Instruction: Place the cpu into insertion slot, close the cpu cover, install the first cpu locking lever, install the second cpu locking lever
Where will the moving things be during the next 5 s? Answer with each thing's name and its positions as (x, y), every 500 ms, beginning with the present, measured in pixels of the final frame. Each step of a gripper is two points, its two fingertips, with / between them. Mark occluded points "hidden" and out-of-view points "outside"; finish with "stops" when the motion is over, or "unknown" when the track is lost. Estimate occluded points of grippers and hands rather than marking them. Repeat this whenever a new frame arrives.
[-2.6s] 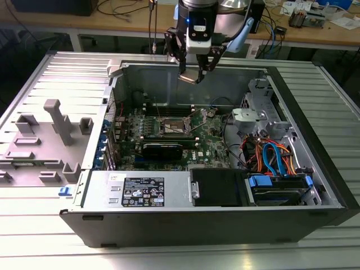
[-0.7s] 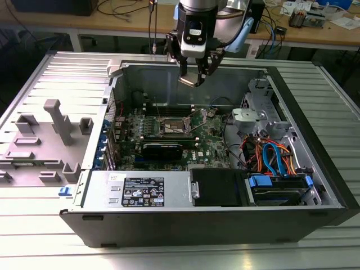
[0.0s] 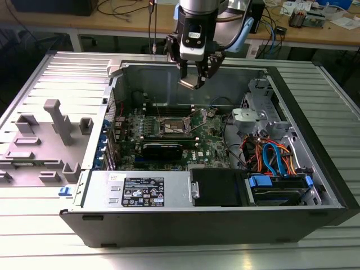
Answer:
silver square CPU: (190, 83) (190, 85) (190, 86) (190, 86) (190, 86) (190, 86) (190, 87) (190, 88) stops
gripper: (199, 86)/(184, 78) (199, 87)/(184, 79) (199, 88)/(185, 80) (199, 89)/(185, 81) (199, 89)/(185, 81) (199, 89)/(185, 81) (199, 90)/(185, 82) (199, 92)/(185, 83) (198, 93)/(186, 84) stops

